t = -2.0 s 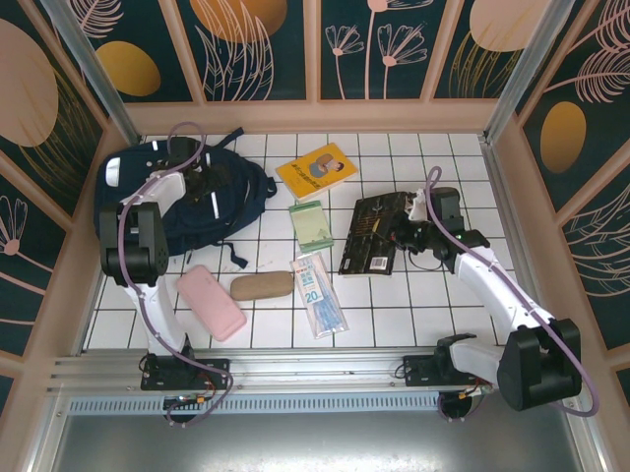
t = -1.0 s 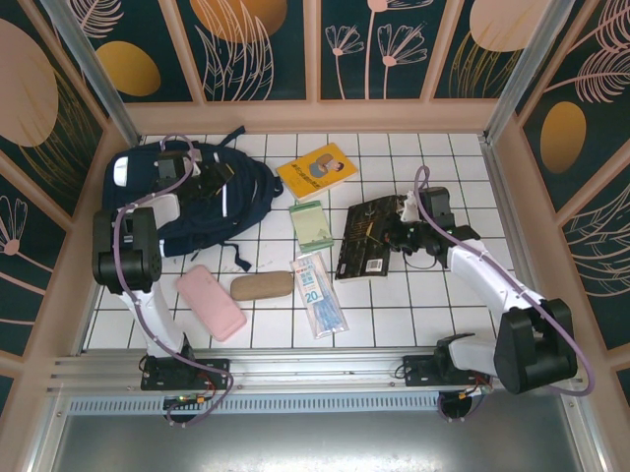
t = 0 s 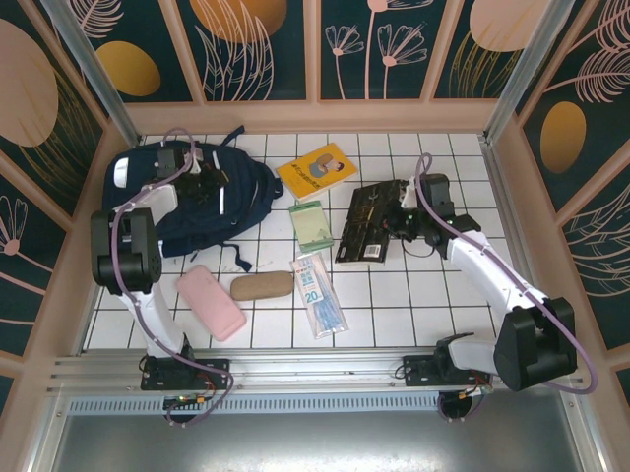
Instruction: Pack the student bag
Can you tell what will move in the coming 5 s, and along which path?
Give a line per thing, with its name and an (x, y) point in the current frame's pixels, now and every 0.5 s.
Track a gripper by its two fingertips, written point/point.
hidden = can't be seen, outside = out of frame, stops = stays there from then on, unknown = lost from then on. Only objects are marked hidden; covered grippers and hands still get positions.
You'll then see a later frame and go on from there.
navy blue backpack: (189, 200) (214, 198) (223, 200) (227, 199) (229, 198) (229, 198) (226, 194) (210, 188) (198, 195) (194, 200) (193, 200)
black book: (368, 221) (345, 187) (289, 176) (257, 177) hidden hidden hidden hidden hidden hidden hidden
small green notebook: (311, 226) (314, 227) (322, 230) stops
left gripper: (226, 181)/(218, 189) (222, 162)/(219, 166) (230, 158)/(227, 162) (231, 153)/(228, 157) (231, 149)/(228, 153) (231, 149)/(228, 153) (208, 145)/(205, 149) (189, 140)/(185, 145) (218, 132)/(208, 145) (286, 141)/(271, 158) (318, 158)/(304, 173)
right gripper: (370, 215)/(374, 220) (348, 181)/(351, 186) (291, 170)/(295, 175) (260, 170)/(264, 175) (246, 176)/(250, 181) (243, 177)/(248, 189) (264, 157)/(280, 174) (305, 148)/(325, 166) (325, 162)/(343, 180) (330, 172)/(345, 191) (332, 174)/(345, 194)

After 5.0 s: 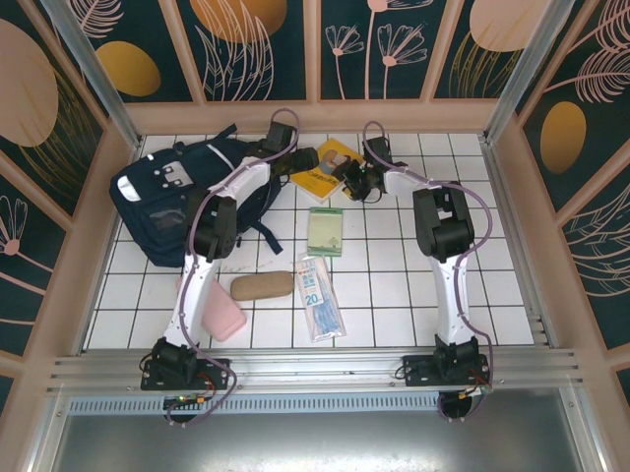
yellow book: (326, 169) (329, 167) (329, 165) (329, 171) (334, 178) (341, 182) (342, 179) (341, 175) (345, 181) (349, 187) (349, 190)
left gripper: (318, 158)/(304, 173) (319, 163)/(306, 175) (318, 165)/(306, 177) (323, 172)/(310, 184) (327, 177)/(315, 188) (329, 179)/(321, 187) (326, 178)/(321, 184) (322, 176)/(319, 181) (326, 184)/(323, 189) (331, 193)/(328, 198) (332, 194)/(329, 199)
right gripper: (332, 174)/(345, 194) (338, 172)/(348, 188) (338, 165)/(345, 176) (341, 170)/(348, 180) (350, 177)/(356, 189) (359, 179)/(365, 192) (362, 176)/(369, 196) (362, 172)/(372, 200) (360, 178)/(369, 198) (358, 184)/(365, 197) (358, 194)/(362, 199)

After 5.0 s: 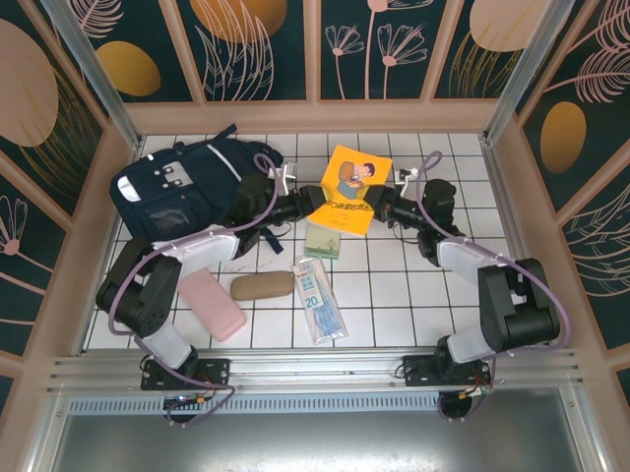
navy blue backpack: (193, 200) (193, 200) (193, 200) (194, 199) (200, 193) (235, 173) (273, 163) (289, 179) stops
yellow book: (349, 190) (367, 211) (376, 219) (378, 219) (382, 221) (395, 223) (406, 208) (385, 188) (333, 173) hidden hidden
left gripper: (332, 194)/(329, 199) (292, 156)/(280, 167) (262, 145)/(245, 164) (254, 150)/(235, 172) (247, 144)/(236, 156) (262, 123)/(258, 128) (279, 111)/(276, 115) (293, 127)/(290, 131) (293, 125)/(290, 129) (294, 125)/(291, 129) (288, 121)/(285, 125)
right gripper: (358, 194)/(362, 199) (370, 214)/(374, 219) (377, 222)/(381, 227) (379, 222)/(383, 227) (383, 225)/(386, 230) (393, 227)/(397, 232) (402, 216)/(406, 221) (386, 193)/(390, 198) (332, 177)/(336, 182) (300, 172)/(304, 177) (291, 163)/(299, 178)

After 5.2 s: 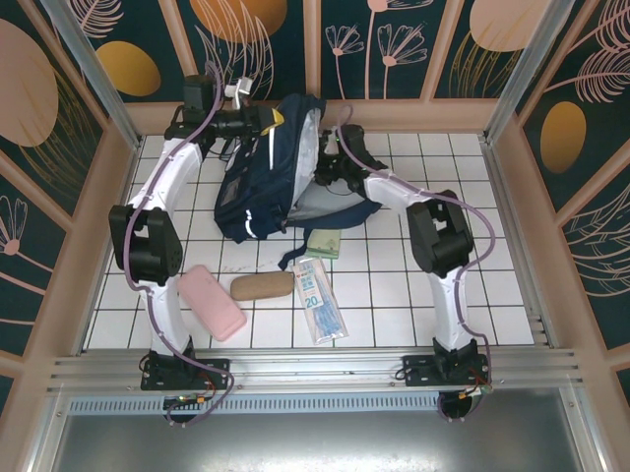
navy blue backpack: (289, 177) (274, 166) (275, 173) stops
small green notebook: (323, 233) (323, 233) (323, 233) (323, 233) (323, 233) (325, 232) (331, 228) (342, 222) (349, 214) stops
left gripper: (283, 118)/(281, 122) (256, 107)/(253, 112) (251, 122)/(242, 140) (297, 189)/(285, 206) (322, 220)/(308, 236) (322, 219)/(308, 236) (324, 214)/(311, 231) (330, 202)/(317, 220) (338, 205)/(315, 229) (338, 202)/(319, 222) (341, 205)/(322, 224)
right gripper: (289, 157)/(300, 179) (321, 150)/(335, 169) (338, 177)/(351, 195) (335, 210)/(351, 228) (329, 223)/(345, 242) (329, 225)/(342, 242) (335, 226)/(343, 239) (345, 224)/(348, 230) (352, 218)/(356, 223) (352, 214)/(359, 225) (353, 212)/(359, 220)

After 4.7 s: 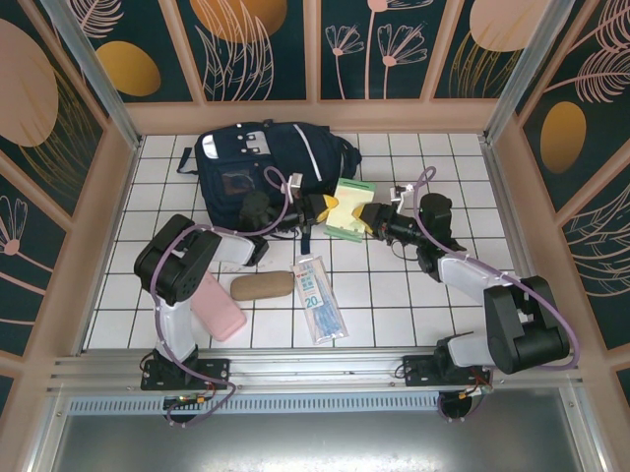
navy blue backpack: (274, 176) (274, 176) (274, 176) (274, 176) (275, 176) (280, 175) (292, 176) (300, 190) (299, 188) (294, 183) (295, 182)
small green notebook: (349, 209) (359, 215) (382, 222) (386, 228) (390, 228) (398, 224) (400, 204) (364, 202) hidden hidden hidden
left gripper: (339, 202)/(321, 219) (343, 191)/(324, 212) (342, 137)/(324, 162) (319, 137)/(301, 159) (321, 139)/(305, 158) (316, 138)/(310, 145) (312, 130)/(309, 135) (318, 146)/(314, 150) (314, 141)/(310, 145) (304, 135)/(300, 139) (299, 129)/(292, 136)
right gripper: (351, 212)/(360, 226) (359, 214)/(364, 220) (381, 222)/(385, 227) (385, 228)/(388, 233) (388, 229)/(392, 233) (395, 226)/(399, 230) (395, 206)/(399, 211) (357, 197)/(361, 202) (324, 187)/(328, 192) (308, 175)/(315, 190) (312, 168)/(323, 188)

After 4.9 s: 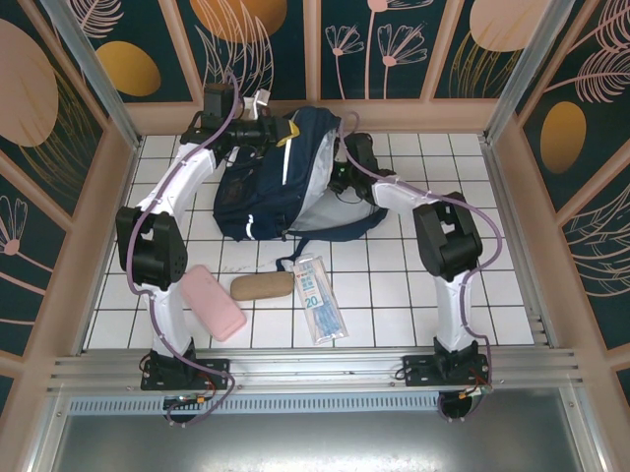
clear pack of blue pen refills: (320, 300) (320, 300) (320, 300) (320, 300) (319, 300) (318, 300) (318, 300) (318, 300) (321, 297) (326, 293) (349, 285)
left gripper: (299, 131)/(295, 135) (298, 123)/(278, 142) (278, 155)/(262, 182) (296, 259)/(283, 268) (304, 300)/(292, 303) (304, 299)/(294, 303) (301, 298)/(293, 303) (296, 299)/(291, 304) (307, 294)/(298, 302) (304, 295)/(297, 300) (330, 239)/(317, 247)
right gripper: (305, 167)/(316, 188) (339, 169)/(352, 191) (348, 221)/(363, 239) (331, 268)/(346, 279) (321, 284)/(338, 295) (317, 280)/(336, 296) (312, 277)/(334, 293) (307, 275)/(331, 289) (304, 277)/(329, 291) (323, 283)/(329, 289) (346, 278)/(351, 284)

